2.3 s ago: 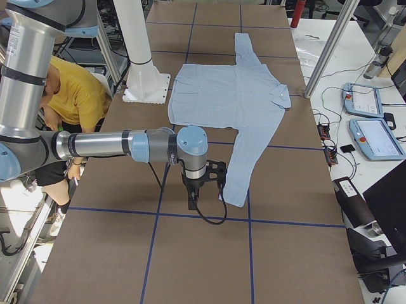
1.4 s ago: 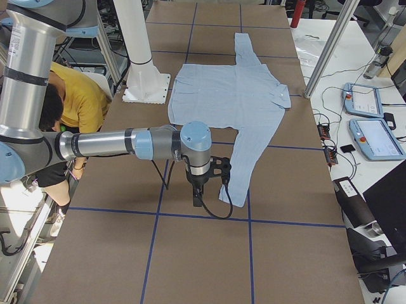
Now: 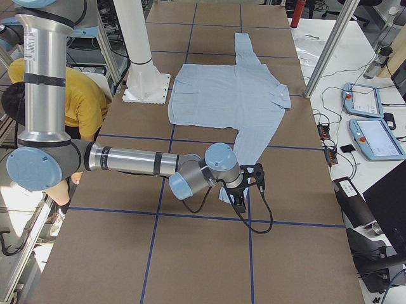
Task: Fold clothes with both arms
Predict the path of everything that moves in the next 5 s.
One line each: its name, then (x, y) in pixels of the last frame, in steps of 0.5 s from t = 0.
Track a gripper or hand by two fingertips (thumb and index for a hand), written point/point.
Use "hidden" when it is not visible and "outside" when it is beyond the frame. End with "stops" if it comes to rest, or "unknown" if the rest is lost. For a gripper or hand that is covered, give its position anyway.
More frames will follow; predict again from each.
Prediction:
light blue long-sleeved shirt: (232, 106) (232, 106) (232, 106) (232, 106) (232, 106) (232, 106) (232, 106) (232, 105) (232, 103) (231, 101) (230, 98)
hand on the left: outside outside outside outside outside outside outside outside outside (37, 142)/(31, 145) (25, 125)/(23, 130)
hand on the right: (73, 178)/(77, 183) outside outside outside outside outside outside outside outside (34, 139)/(31, 146) (39, 134)/(37, 140)
robot's right gripper: (241, 186)/(244, 207) (241, 189)/(240, 209) (238, 186)/(237, 205) (234, 187)/(233, 203) (229, 190)/(228, 203) (227, 192)/(226, 204) (226, 192)/(226, 201) (227, 193)/(227, 194) (234, 171)/(234, 171) (255, 130)/(255, 131) (265, 89)/(265, 89)

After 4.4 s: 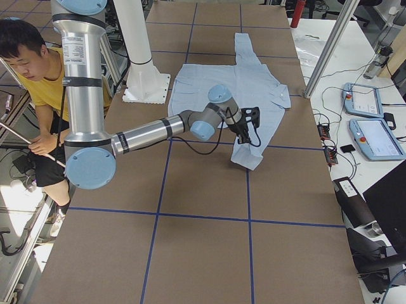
light blue long-sleeved shirt: (232, 101) (230, 98) (229, 96) stops
metal rod with green tip: (35, 146) (40, 140) (45, 134) (46, 132) stops
hand on the left: (39, 146)/(33, 149) (28, 129)/(25, 133) (16, 112)/(17, 118) (17, 108)/(20, 114) (20, 108)/(26, 113) (21, 107)/(28, 112) (17, 108)/(25, 113) stops
hand on the right: (32, 141)/(29, 147) (38, 135)/(36, 141) (43, 130)/(42, 136) (46, 128)/(45, 135) (48, 128)/(46, 134) (49, 128)/(48, 134) (51, 128)/(49, 134) (51, 128)/(49, 135) outside outside outside
robot's left gripper: outside outside outside outside outside outside outside (249, 5)/(242, 11) (244, 18)/(239, 23) (241, 26)/(240, 30) (239, 29)/(238, 33)
robot's right gripper: (249, 140)/(249, 141) (264, 97)/(264, 98) (262, 70)/(263, 70) (251, 67)/(251, 68) (247, 62)/(247, 66) (249, 57)/(250, 66) (264, 66)/(263, 76) (269, 89)/(271, 103) (256, 131)/(263, 148) (250, 141)/(257, 159) (249, 141)/(256, 159)

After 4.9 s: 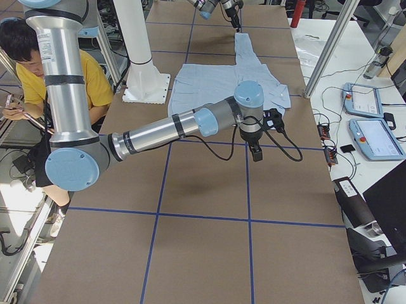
metal rod with green tip: (44, 130) (43, 130) (42, 130) (42, 132) (43, 133) (43, 134) (43, 134) (43, 134) (41, 135) (38, 136) (35, 137)
hand on the left: (16, 106)/(24, 113) (18, 111)/(26, 117) (20, 115)/(27, 121) (22, 117)/(29, 123) (25, 119)/(31, 124) (32, 124)/(35, 129) (36, 126)/(39, 131) (39, 127)/(43, 132) (34, 126)/(37, 132) (27, 125)/(30, 132) (21, 124)/(24, 131)
robot's left gripper: (240, 29)/(238, 33) (238, 31)/(237, 35) (237, 32)/(236, 36) (237, 33)/(235, 36) (236, 35)/(236, 36) (236, 35)/(236, 35) (241, 31)/(241, 31) (250, 29)/(250, 29) (250, 47)/(250, 47) (248, 68)/(248, 68) (243, 86)/(243, 86)

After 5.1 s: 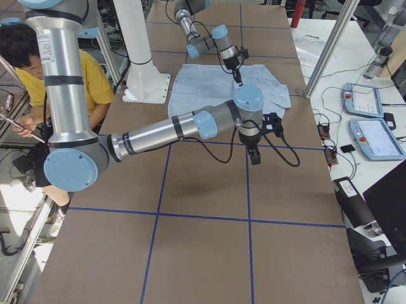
hand on the left: (20, 124)/(23, 131) outside outside outside outside outside outside outside (74, 187)/(72, 195) stops
robot's left gripper: (242, 88)/(242, 88) (241, 92)/(240, 95) (239, 86)/(236, 93) (231, 72)/(226, 77) (219, 59)/(214, 64) (203, 61)/(200, 66) (193, 63)/(192, 69) (189, 63)/(188, 69) (186, 65)/(184, 70) stops
robot's right gripper: (248, 143)/(254, 162) (248, 143)/(255, 162) (248, 134)/(253, 153) (237, 114)/(237, 131) (214, 102)/(211, 116) (199, 104)/(195, 117) (196, 105)/(193, 118) (196, 105)/(193, 118) stops

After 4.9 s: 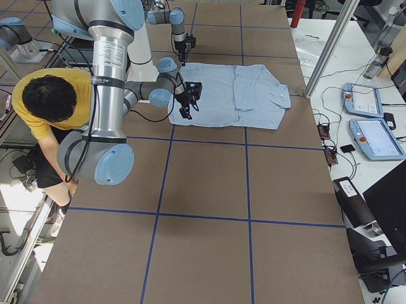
light blue long-sleeved shirt: (228, 96) (228, 96) (228, 96) (228, 96) (228, 96) (228, 96) (228, 96) (225, 95) (220, 90) (214, 86) (220, 89)
robot's left gripper: (184, 66)/(184, 67) (184, 66)/(184, 67) (186, 66)/(186, 66) (185, 65)/(185, 65) (185, 65)/(185, 65) (185, 65)/(185, 65) (186, 65)/(186, 65) (186, 64)/(186, 64) (184, 57)/(184, 57) (174, 30)/(174, 30) (187, 38)/(187, 38)
robot's right gripper: (194, 105)/(191, 119) (188, 113)/(185, 126) (183, 117)/(180, 126) (182, 118)/(180, 125) (179, 119)/(177, 125) (177, 120)/(175, 125) (176, 121)/(175, 125) (175, 123)/(175, 123) (174, 112)/(174, 112) (167, 86)/(167, 86) (181, 80)/(181, 80)

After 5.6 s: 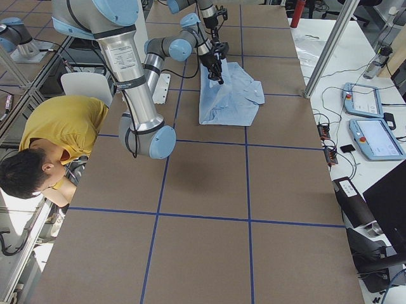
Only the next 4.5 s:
robot's left gripper: (219, 47)/(219, 47) (235, 56)/(235, 56) (245, 61)/(245, 61) (250, 58)/(250, 58) (248, 57)/(247, 61) (234, 55)/(232, 62) (218, 61)/(216, 67) (215, 64)/(213, 69) (213, 64)/(211, 69) (208, 68)/(208, 69)
robot's right gripper: (222, 84)/(222, 84) (246, 101)/(246, 101) (256, 113)/(256, 113) (258, 109)/(258, 109) (257, 106)/(256, 115) stops

